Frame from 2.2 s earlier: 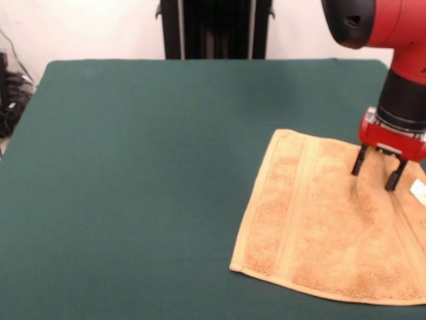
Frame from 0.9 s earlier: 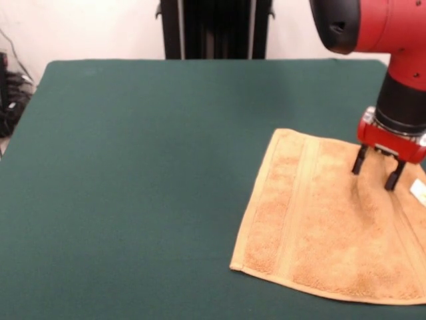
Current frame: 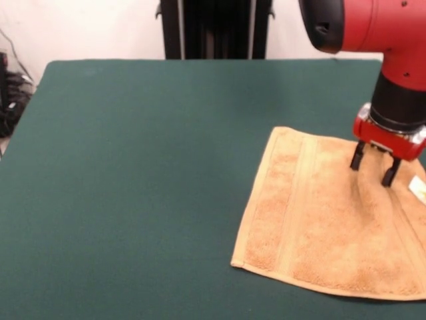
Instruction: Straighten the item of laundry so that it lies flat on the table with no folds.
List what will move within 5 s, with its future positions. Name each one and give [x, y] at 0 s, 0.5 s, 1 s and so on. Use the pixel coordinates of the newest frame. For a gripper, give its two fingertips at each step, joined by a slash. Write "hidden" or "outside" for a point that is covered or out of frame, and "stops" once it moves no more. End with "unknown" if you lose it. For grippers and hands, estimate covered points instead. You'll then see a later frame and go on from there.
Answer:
orange towel: [339, 218] [339, 210] [339, 203] [342, 197] [342, 196] [341, 194] [341, 196] stops
red robot gripper: [354, 169]/[385, 185] [354, 161]/[384, 177] [349, 152]/[377, 167] [355, 146]/[382, 162] [353, 144]/[381, 160] [351, 143]/[379, 159] [349, 147]/[380, 161] [349, 149]/[380, 163] [349, 150]/[379, 165] [350, 149]/[379, 164] [351, 147]/[379, 164]

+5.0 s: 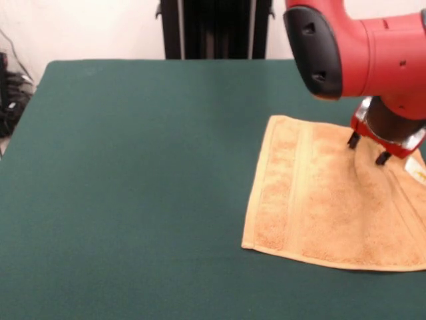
orange towel: [341, 198] [341, 197] [341, 195] [351, 181] [356, 152] [357, 133] [354, 125] [354, 127] [351, 132] stops
red robot gripper: [351, 147]/[379, 164] [353, 145]/[379, 163] [354, 142]/[381, 161] [367, 135]/[394, 153] [373, 107]/[402, 121] [367, 87]/[394, 99] [353, 82]/[377, 96] [351, 83]/[375, 97] [347, 88]/[372, 102] stops

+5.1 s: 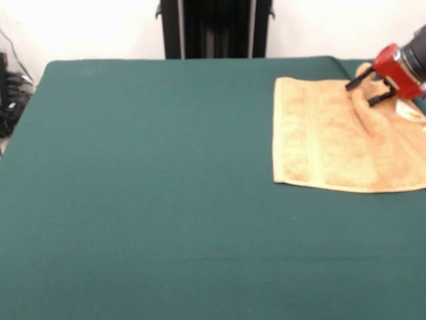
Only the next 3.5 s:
orange towel: [349, 135] [349, 136] [348, 138] [347, 141] [340, 181] [329, 247] [326, 259] [214, 290]
red robot gripper: [347, 89]/[370, 104] [346, 89]/[369, 105] [347, 90]/[368, 106] [348, 91]/[368, 108] [342, 130]/[365, 143] [331, 195]/[361, 199] [311, 216]/[347, 212] [204, 287]/[246, 279]

